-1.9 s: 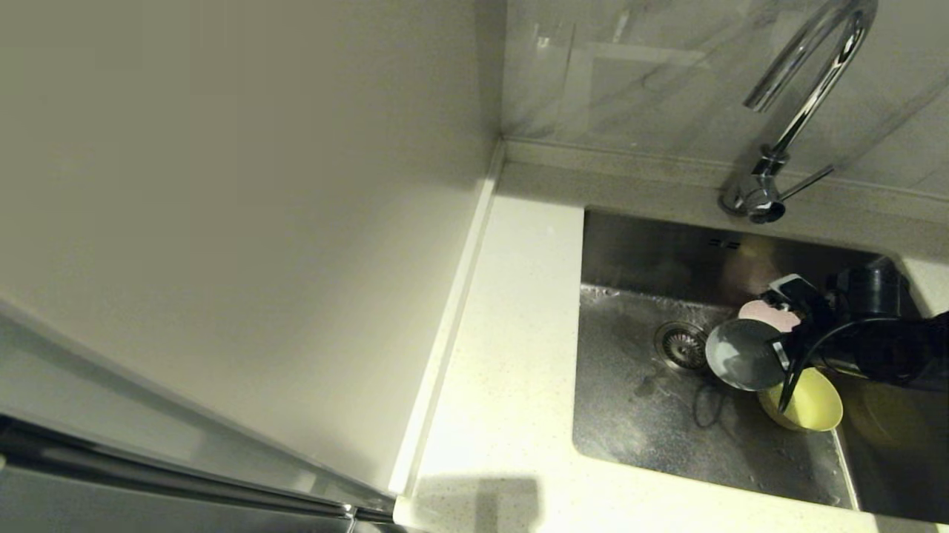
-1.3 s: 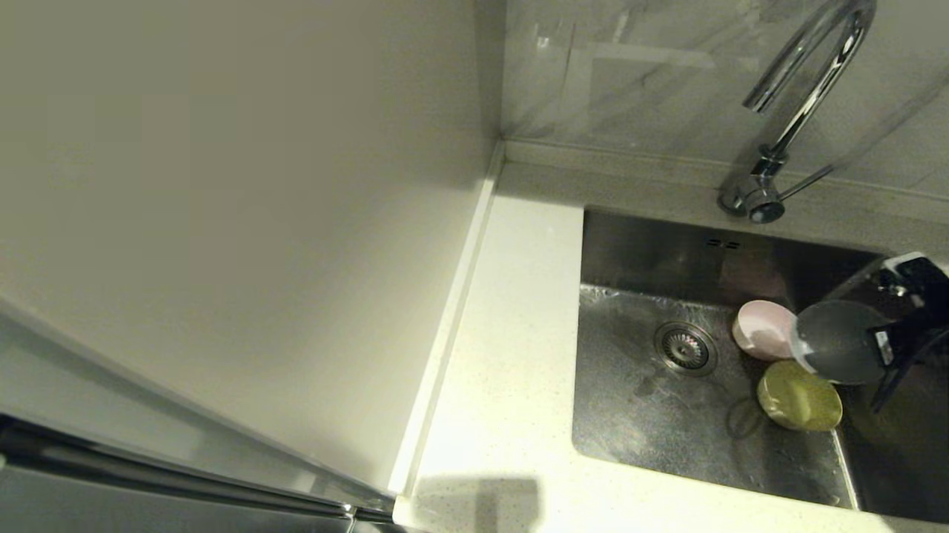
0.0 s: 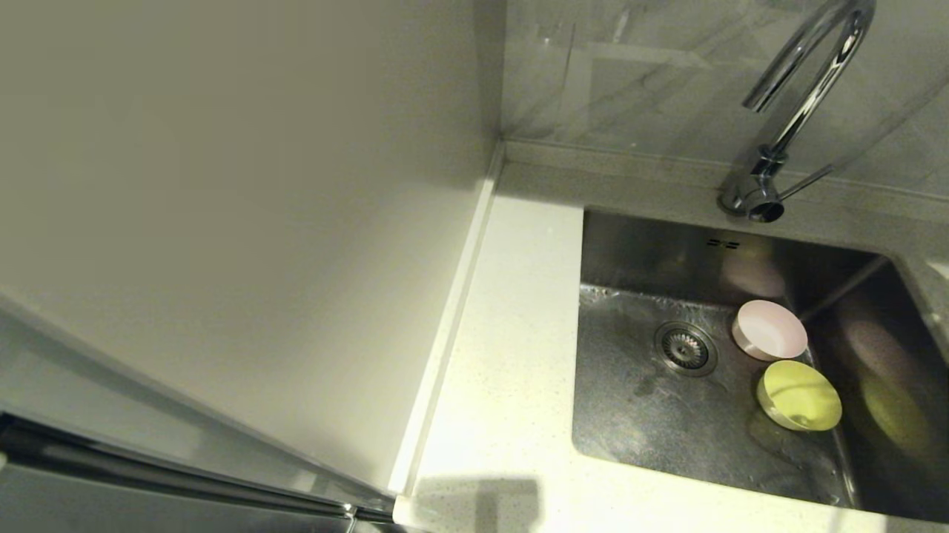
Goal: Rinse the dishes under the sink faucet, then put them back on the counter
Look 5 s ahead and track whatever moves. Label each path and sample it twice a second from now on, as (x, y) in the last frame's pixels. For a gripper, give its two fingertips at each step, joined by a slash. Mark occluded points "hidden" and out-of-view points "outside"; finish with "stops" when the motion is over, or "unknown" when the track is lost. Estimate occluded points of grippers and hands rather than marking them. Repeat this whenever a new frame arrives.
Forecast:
gray bowl: hidden hidden hidden hidden (945, 351) hidden hidden (947, 299) (947, 297) stops

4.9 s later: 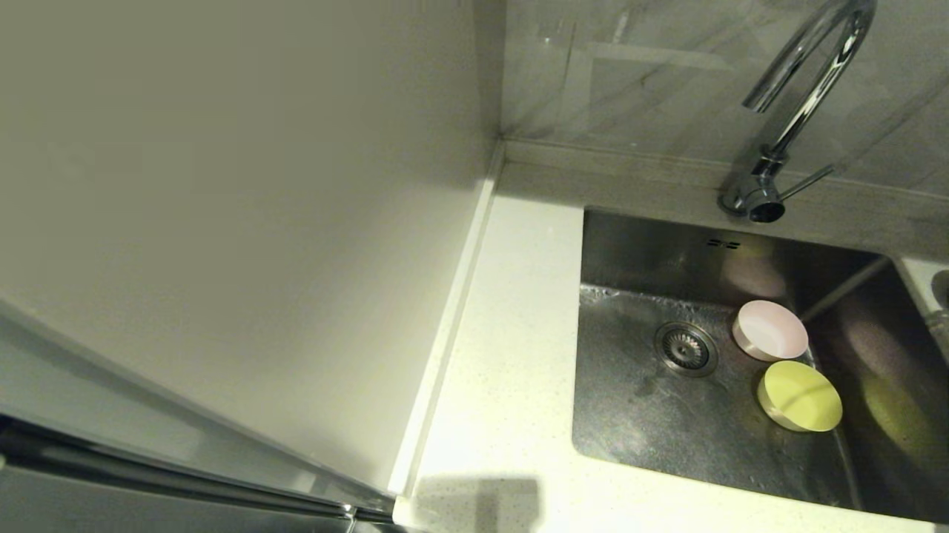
robot's right gripper: outside outside outside outside outside outside (876, 389)/outside (752, 359)/(809, 329) (731, 333)/(785, 305) (726, 345)/(777, 319) (723, 338)/(773, 315)

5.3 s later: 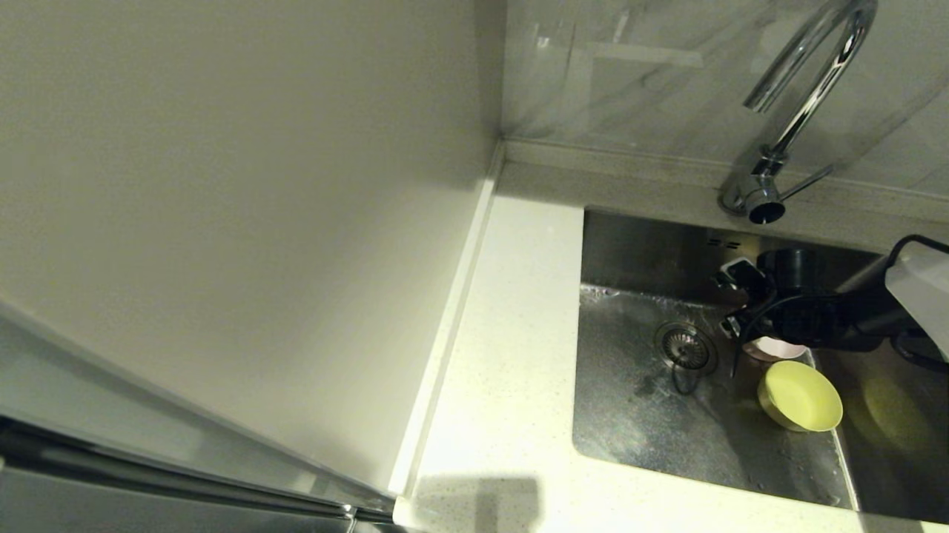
pink bowl: (773, 330) (773, 330) (773, 330) (772, 331) (758, 339) (747, 345) stops
robot's right gripper: (726, 330)/(776, 308) (732, 335)/(782, 314) (735, 350)/(781, 328) (748, 338)/(764, 331) (765, 347)/(766, 347) (778, 344)/(779, 343) (793, 357)/(794, 357) (819, 368)/(820, 368) (812, 389)/(835, 382) (802, 422)/(848, 404) (763, 418)/(813, 400)

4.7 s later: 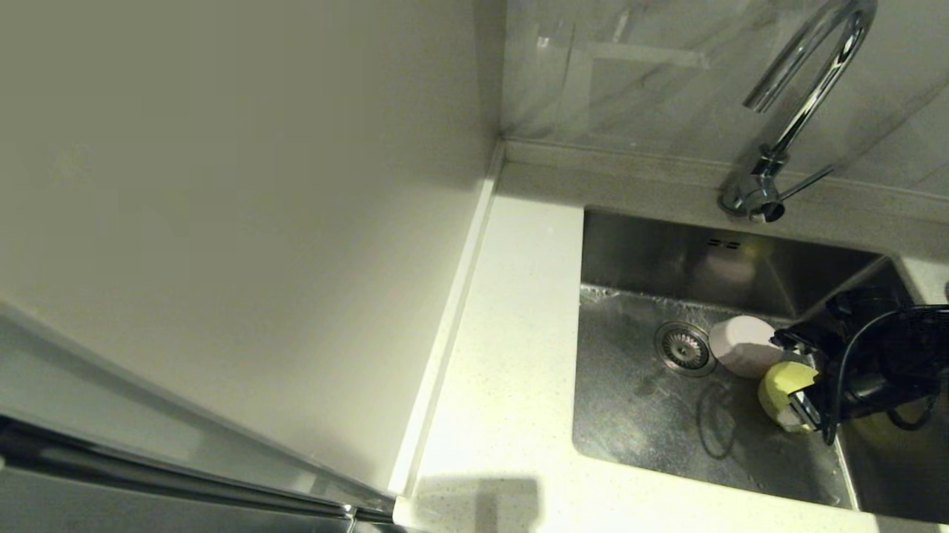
pink bowl: (746, 346) (746, 346) (746, 346) (746, 346) (746, 346) (746, 346) (737, 344) (725, 342) (713, 339) stops
yellow bowl: (799, 397) (799, 397) (799, 397) (802, 397) (802, 397) (802, 397) (808, 391) (815, 383) (821, 376) (803, 402) (700, 298)
robot's right gripper: (786, 424)/(835, 406) (752, 412)/(801, 393) (744, 409)/(793, 390) (738, 404)/(788, 386) (736, 403)/(786, 386) (741, 404)/(780, 391) (759, 398)/(760, 397) (762, 392)/(764, 391) (779, 375)/(781, 375) (770, 390)/(772, 391) (679, 272)/(680, 274)

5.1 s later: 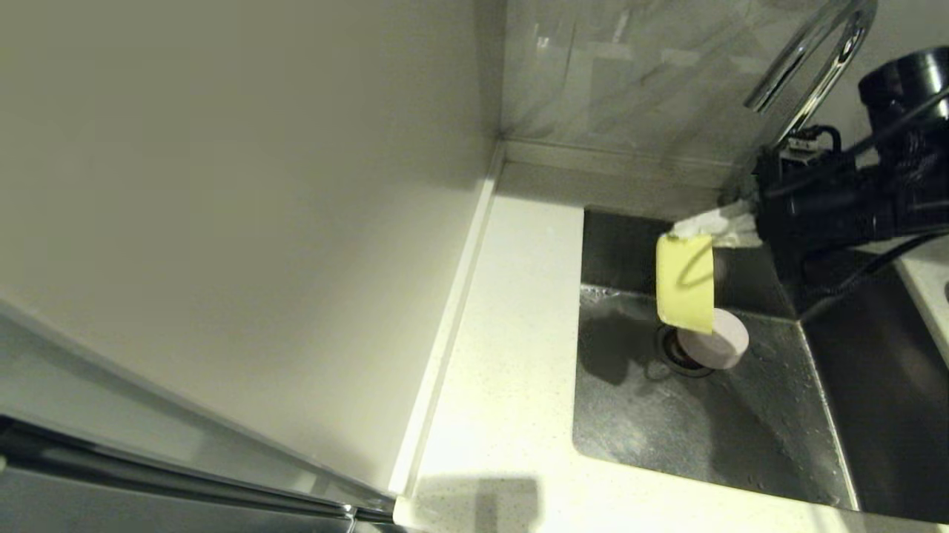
yellow bowl: (685, 283) (702, 227) (728, 222) (794, 209) (873, 191) hidden hidden hidden (947, 201) hidden hidden
robot's right gripper: (672, 246)/(673, 248) (681, 176)/(681, 178) (690, 219)/(690, 221) (742, 179)/(742, 181) (851, 143)/(851, 145) outside outside outside outside outside outside

